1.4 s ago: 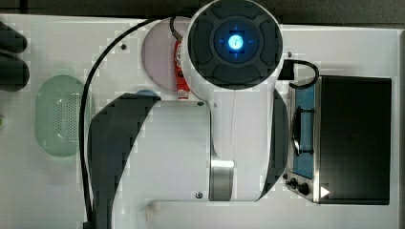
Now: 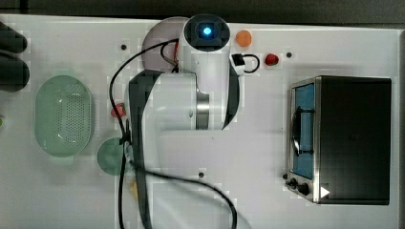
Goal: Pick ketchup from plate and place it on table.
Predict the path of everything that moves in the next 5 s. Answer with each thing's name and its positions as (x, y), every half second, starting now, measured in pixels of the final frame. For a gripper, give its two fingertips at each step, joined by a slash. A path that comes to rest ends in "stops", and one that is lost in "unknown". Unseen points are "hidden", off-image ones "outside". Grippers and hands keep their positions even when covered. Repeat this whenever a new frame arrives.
red ketchup bottle: (184, 68) (184, 68) (183, 66) (182, 61) (182, 56) hidden hidden hidden (220, 112) (216, 123) (218, 125)
gripper: (212, 103)/(184, 88) (212, 86)/(184, 80) (208, 75)/(182, 71) (201, 65)/(175, 63) (194, 63)/(177, 62) (197, 67)/(179, 66) (212, 71)/(189, 66) (232, 100)/(209, 89) (223, 130)/(206, 119) (224, 143)/(203, 129) (228, 141)/(205, 125)

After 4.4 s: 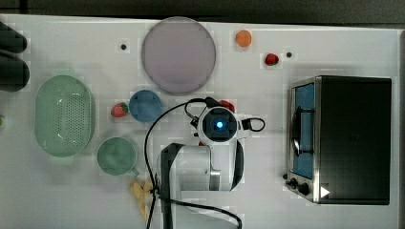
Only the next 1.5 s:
gripper: (222, 141)/(204, 128) (227, 143)/(205, 127) (236, 120)/(210, 99) (245, 111)/(212, 81)

